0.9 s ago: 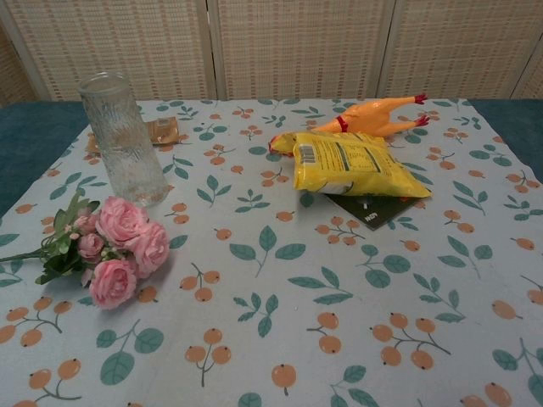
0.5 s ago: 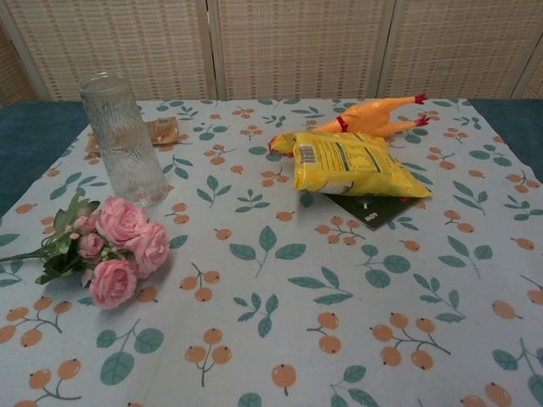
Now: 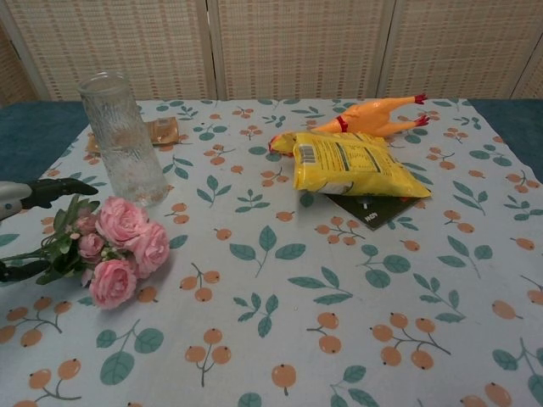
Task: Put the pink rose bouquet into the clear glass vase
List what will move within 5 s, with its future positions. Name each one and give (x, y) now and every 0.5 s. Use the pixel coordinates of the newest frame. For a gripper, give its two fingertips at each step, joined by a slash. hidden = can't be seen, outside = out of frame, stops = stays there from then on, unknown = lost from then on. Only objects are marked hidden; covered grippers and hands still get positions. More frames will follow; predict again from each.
pink rose bouquet: (103, 248) (104, 246) (98, 244) (70, 208) (21, 50) hidden hidden (73, 21) (117, 17) (134, 8) (130, 19)
black two-finger gripper: (98, 191)/(49, 265) (110, 202)/(81, 272) (117, 203)/(95, 251) (95, 161)/(76, 201) outside outside outside outside outside outside outside

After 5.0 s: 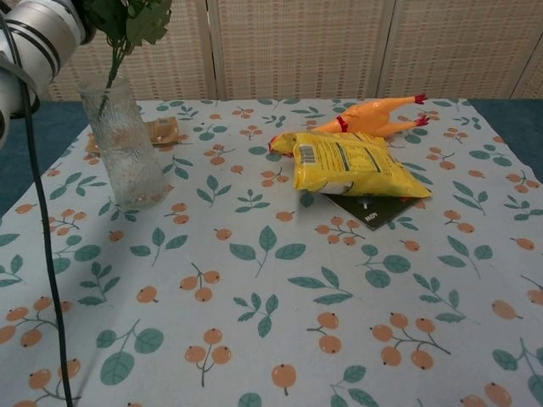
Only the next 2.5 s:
pink rose bouquet: (130, 19) (128, 29) (119, 32) (104, 38) (94, 44) (91, 47)
black two-finger gripper: outside (123, 2)/(128, 6) (109, 22)/(112, 30) (92, 38)/(96, 53) (69, 52)/(81, 75) (23, 62)/(34, 88)

